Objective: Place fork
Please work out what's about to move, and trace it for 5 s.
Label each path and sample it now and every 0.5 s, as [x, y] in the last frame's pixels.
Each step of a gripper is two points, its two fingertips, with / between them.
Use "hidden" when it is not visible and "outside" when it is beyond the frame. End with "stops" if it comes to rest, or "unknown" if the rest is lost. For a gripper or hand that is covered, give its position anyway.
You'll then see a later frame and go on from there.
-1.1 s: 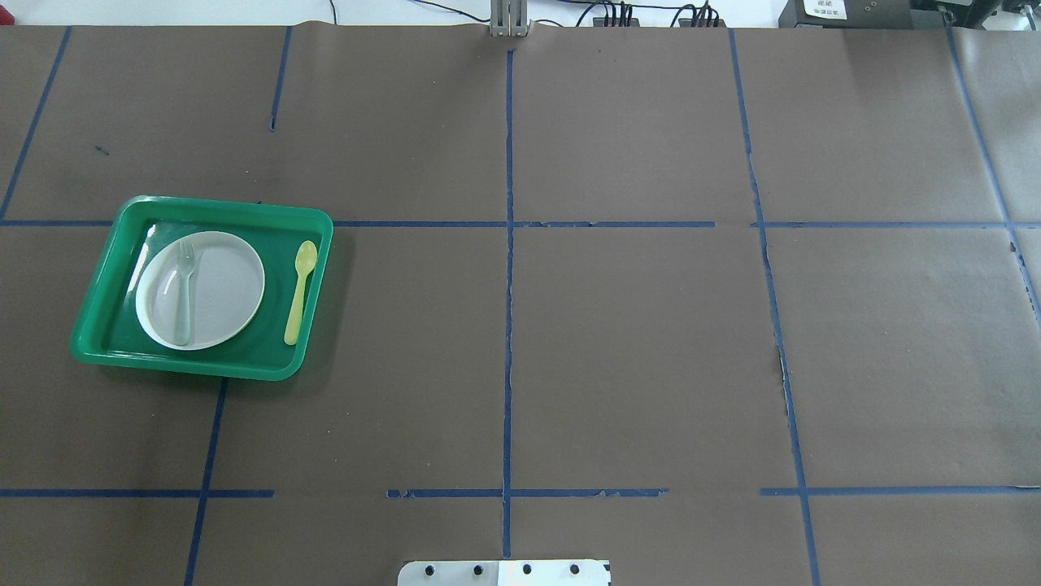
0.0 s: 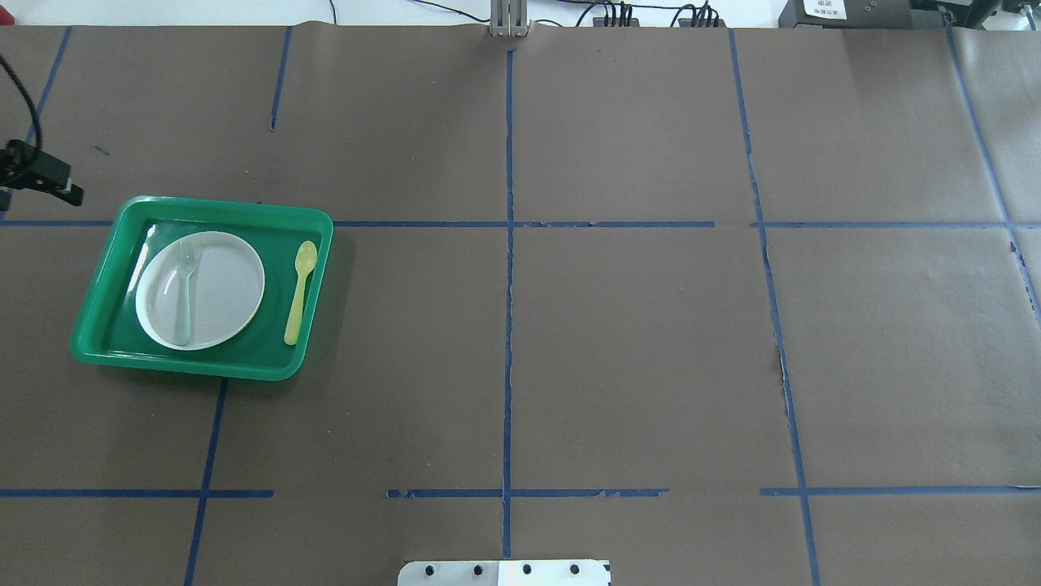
pale translucent plastic fork: [185, 293] [185, 293] [185, 293] [185, 293] [185, 293] [185, 293] [188, 293] [177, 292] [146, 283] [124, 276] [114, 272]
robot's left gripper: [7, 201]/[75, 199] [98, 225]/[161, 225] [138, 257]/[197, 254] [158, 283]/[216, 278] [159, 289]/[211, 284] [170, 291]/[202, 288] [183, 290]/[192, 289] [178, 289]/[187, 288] [146, 281]/[156, 282] [121, 272]/[130, 273] [110, 268]/[119, 269]

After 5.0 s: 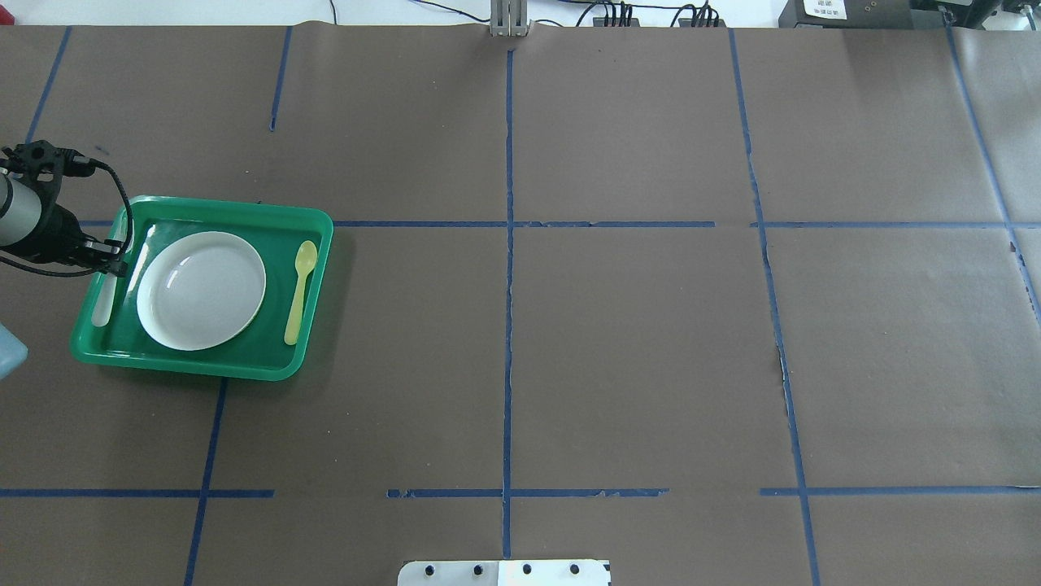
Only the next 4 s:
robot's left gripper: [110, 268]/[119, 269] [89, 261]/[132, 268] [21, 197]/[84, 212] outside outside outside outside stops

